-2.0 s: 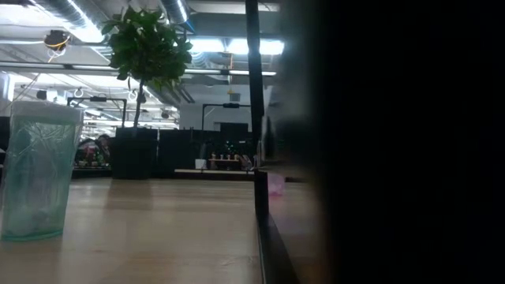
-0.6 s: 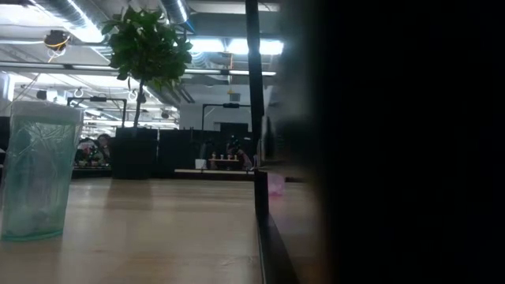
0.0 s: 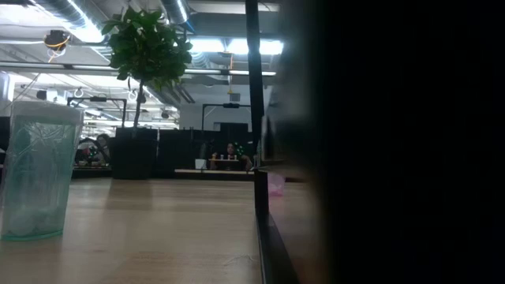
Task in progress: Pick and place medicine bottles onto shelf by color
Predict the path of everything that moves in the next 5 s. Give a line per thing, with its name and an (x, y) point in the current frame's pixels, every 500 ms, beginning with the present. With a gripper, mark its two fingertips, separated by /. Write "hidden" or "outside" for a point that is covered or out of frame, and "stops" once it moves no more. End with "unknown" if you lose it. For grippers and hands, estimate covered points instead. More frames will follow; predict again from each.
robot's right gripper: outside outside outside outside outside outside outside outside outside (411, 22)/(383, 38) (406, 30)/(388, 45)

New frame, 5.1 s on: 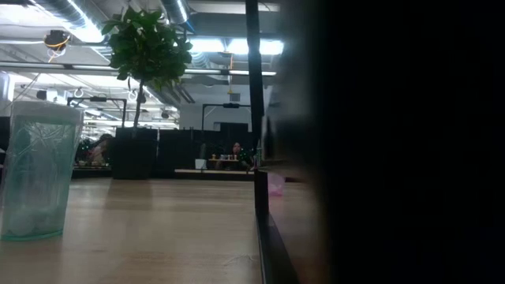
robot's right gripper: (406, 18)/(392, 37) (420, 50)/(416, 60) (448, 73)/(459, 77) (470, 114)/(480, 114) (485, 130)/(495, 130) (478, 131)/(489, 130) (499, 154)/outside (498, 158)/outside (477, 156)/(484, 157) (456, 150)/(459, 153) (436, 116)/(435, 121)

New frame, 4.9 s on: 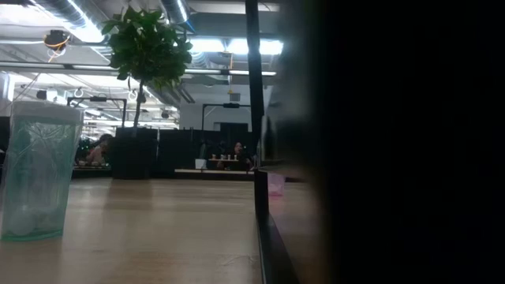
robot's left gripper: outside (191, 2)/outside outside outside outside outside outside outside outside outside outside
robot's right gripper: (437, 124)/(437, 129) (429, 80)/(424, 89) (423, 38)/(417, 52) (427, 33)/(415, 46) (440, 20)/(421, 36) (444, 21)/(423, 37) (443, 21)/(423, 37) (444, 21)/(422, 37) outside/(441, 10) outside outside

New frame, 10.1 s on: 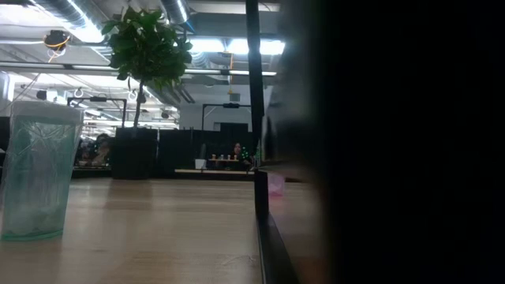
robot's left gripper: outside outside outside outside outside outside outside (168, 0)/outside (177, 10)/outside stops
robot's right gripper: outside outside outside outside/(412, 3) (348, 39)/(333, 44) (356, 82)/(341, 81) (345, 68)/(341, 78) (291, 81)/(306, 92) (279, 113)/(297, 119) (268, 132)/(288, 136) (268, 151)/(288, 153)

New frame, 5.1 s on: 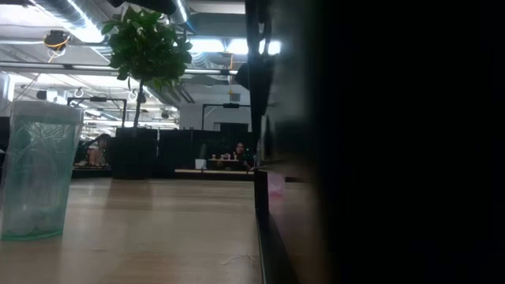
robot's left gripper: (175, 13)/outside (175, 13)/outside (175, 13)/outside (174, 13)/outside (165, 5)/outside outside outside outside outside outside outside
robot's right gripper: (267, 151)/(287, 152) (269, 152)/(285, 152) (272, 152)/(282, 152) (297, 118)/(301, 117) (326, 55)/(326, 57) outside outside outside outside outside outside

